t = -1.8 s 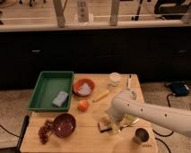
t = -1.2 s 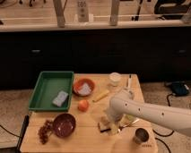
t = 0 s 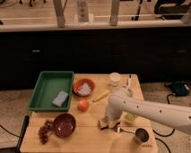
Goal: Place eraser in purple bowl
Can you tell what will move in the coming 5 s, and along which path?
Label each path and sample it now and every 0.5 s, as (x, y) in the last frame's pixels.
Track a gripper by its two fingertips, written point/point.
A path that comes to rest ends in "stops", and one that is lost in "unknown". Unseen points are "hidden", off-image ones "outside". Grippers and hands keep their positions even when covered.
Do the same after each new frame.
whiteboard eraser: (109, 123) (108, 122) (107, 121) (106, 120) (104, 119) (103, 118) (102, 117) (100, 117) (97, 117) (94, 117) (91, 118)
robot's right gripper: (108, 122)/(107, 121) (108, 121)/(107, 119) (107, 120)/(106, 119) (105, 118)/(105, 117) (105, 118)/(104, 115) (103, 118)/(101, 114) (100, 116)/(99, 114) (97, 114)/(96, 113) (93, 113)/(92, 112) (87, 113)/(87, 112) (84, 114)/(83, 113)

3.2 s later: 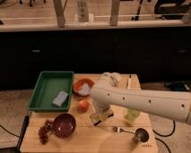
whiteboard eraser: (102, 117) (99, 117) (96, 117) (93, 117) (90, 118) (87, 118) (84, 118) (81, 118) (78, 118) (75, 118) (73, 118)
robot's right gripper: (99, 115)/(98, 113) (95, 113)/(95, 112) (91, 113)/(90, 112) (87, 113)/(86, 112) (81, 114)/(81, 113) (78, 115)/(77, 114) (76, 116)/(75, 115) (74, 117)/(73, 116) (72, 118)/(71, 117) (70, 119)/(69, 119) (69, 120)/(68, 120)

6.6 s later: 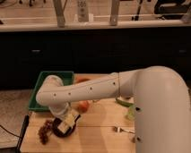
whiteboard eraser: (69, 121) (68, 122) (68, 123) (67, 123) (66, 124) (66, 125) (65, 125) stops
robot's right gripper: (66, 124)/(64, 122) (65, 125)/(63, 123) (64, 125)/(62, 124) (66, 128)/(59, 123) (68, 130)/(57, 122) (67, 130)/(57, 123) (64, 128)/(60, 126) (65, 129)/(60, 126) (69, 131)/(59, 124) (71, 132)/(55, 119) (72, 131)/(55, 118)

